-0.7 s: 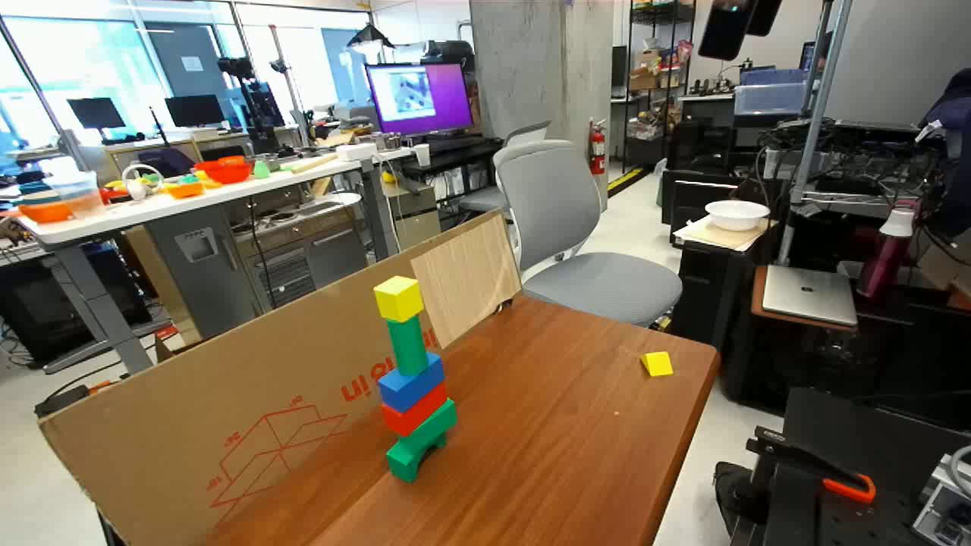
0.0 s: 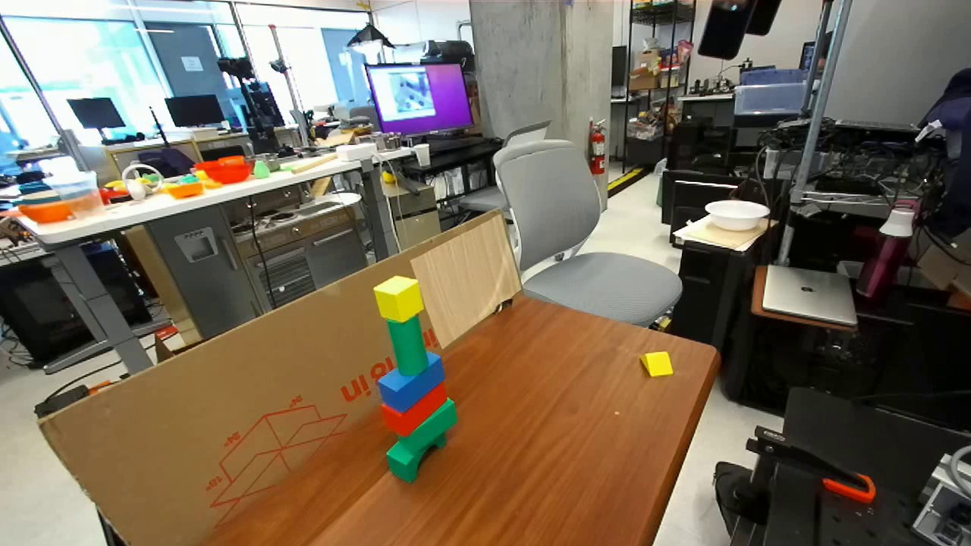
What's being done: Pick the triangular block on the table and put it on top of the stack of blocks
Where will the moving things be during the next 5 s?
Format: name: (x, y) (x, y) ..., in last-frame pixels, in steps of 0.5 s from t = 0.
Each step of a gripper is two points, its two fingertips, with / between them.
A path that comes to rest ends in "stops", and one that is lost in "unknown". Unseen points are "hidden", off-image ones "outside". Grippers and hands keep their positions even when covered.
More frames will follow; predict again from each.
yellow triangular block: (657, 364) (657, 364) (657, 364) (657, 364) (657, 364) (657, 364) (657, 364) (657, 364) (657, 364) (650, 358) (618, 329)
gripper: (753, 30)/(722, 52) (746, 81)/(713, 107) (727, 196)/(675, 212) (669, 275)/(609, 284) (641, 311)/(581, 320) (651, 323)/(587, 329) (664, 328)/(599, 332) (677, 337)/(612, 341) (684, 357)/(620, 363) (671, 361)/(624, 366) (648, 357)/(627, 360)

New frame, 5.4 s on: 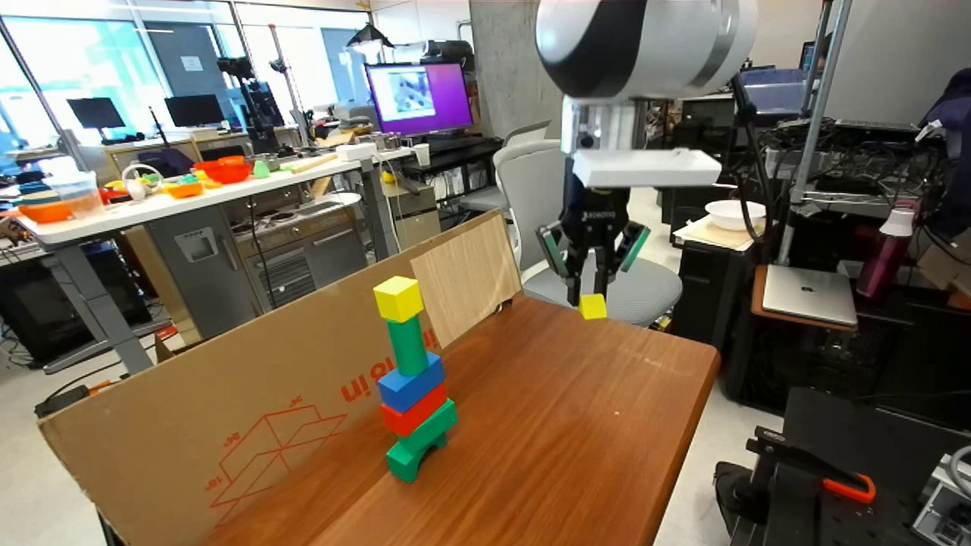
yellow triangular block: (592, 306) (526, 217) (449, 174) (396, 179) (380, 203) (373, 242) (391, 257) (397, 265) (402, 271) stops
gripper: (600, 304)/(577, 307) (533, 215)/(504, 213) (463, 179)/(428, 172) (412, 181)/(373, 176) (394, 201)/(358, 199) (389, 239)/(354, 240) (406, 254)/(372, 256) (428, 262)/(395, 268) (422, 260)/(388, 267) (428, 258)/(380, 267) (448, 240)/(353, 261)

